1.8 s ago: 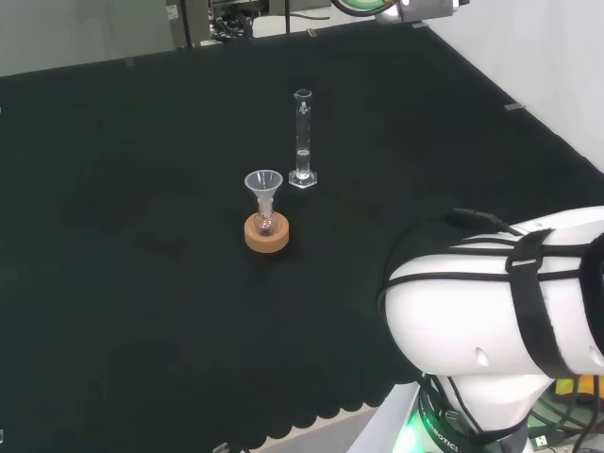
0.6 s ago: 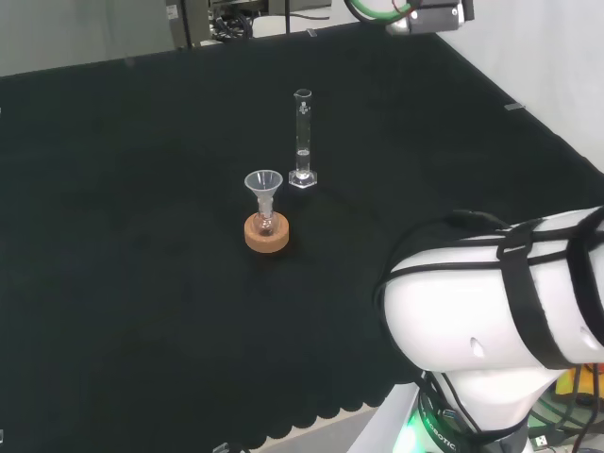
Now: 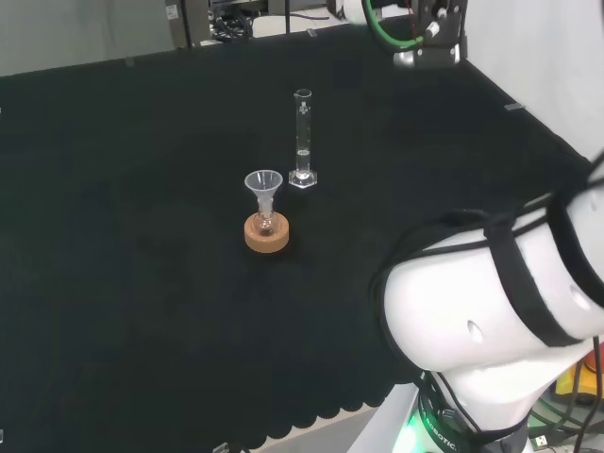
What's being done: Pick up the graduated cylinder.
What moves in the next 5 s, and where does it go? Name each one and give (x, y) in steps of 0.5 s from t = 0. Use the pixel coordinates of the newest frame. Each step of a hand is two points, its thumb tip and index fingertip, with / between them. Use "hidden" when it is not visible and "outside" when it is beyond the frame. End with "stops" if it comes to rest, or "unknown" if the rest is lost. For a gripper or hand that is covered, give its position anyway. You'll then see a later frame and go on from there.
five-fingered robot hand: outside (327, 63)/(343, 39) (328, 63)/(343, 37) (329, 63)/(344, 35) (324, 85)/(337, 55) (327, 102)/(339, 68) (334, 121)/(341, 80) (329, 136)/(332, 91) (320, 142)/(317, 97) (309, 144)/(306, 102) (303, 146)/(301, 105)

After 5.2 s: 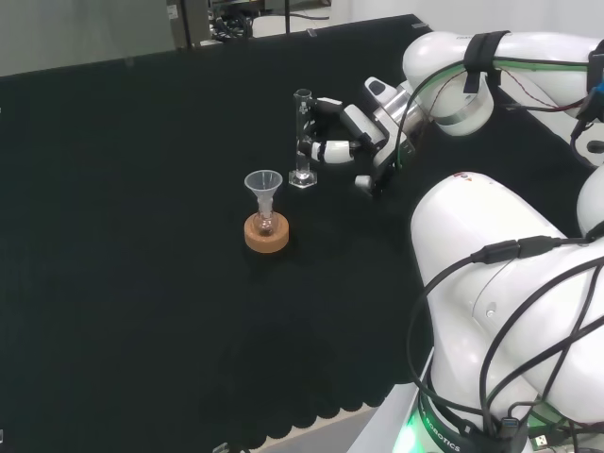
five-fingered robot hand: (302, 146)/(300, 105) (293, 148)/(292, 107) (298, 145)/(295, 110) (298, 145)/(295, 110) (297, 145)/(294, 110) (295, 143)/(289, 116) (292, 141)/(284, 121) (291, 141)/(284, 119) (291, 143)/(287, 114) (294, 143)/(290, 115) (293, 140)/(292, 117)

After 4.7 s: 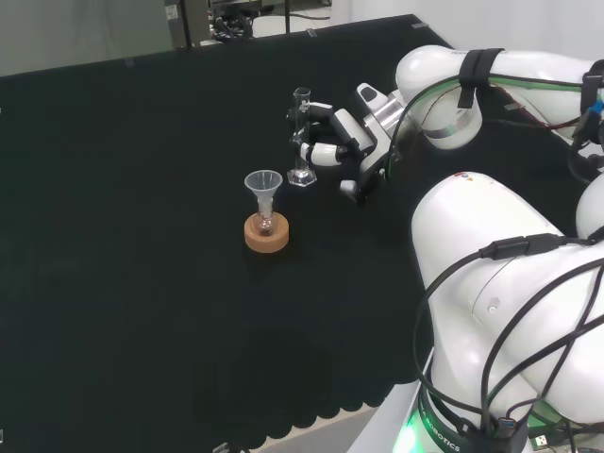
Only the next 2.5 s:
clear glass graduated cylinder: (301, 138) (302, 137) (304, 137) (312, 127) (321, 117) (326, 111)
five-fingered robot hand: (294, 143)/(291, 116) (293, 139)/(293, 117) (291, 135)/(295, 119) (300, 126)/(302, 109) (309, 118)/(309, 99) (314, 112)/(313, 93)

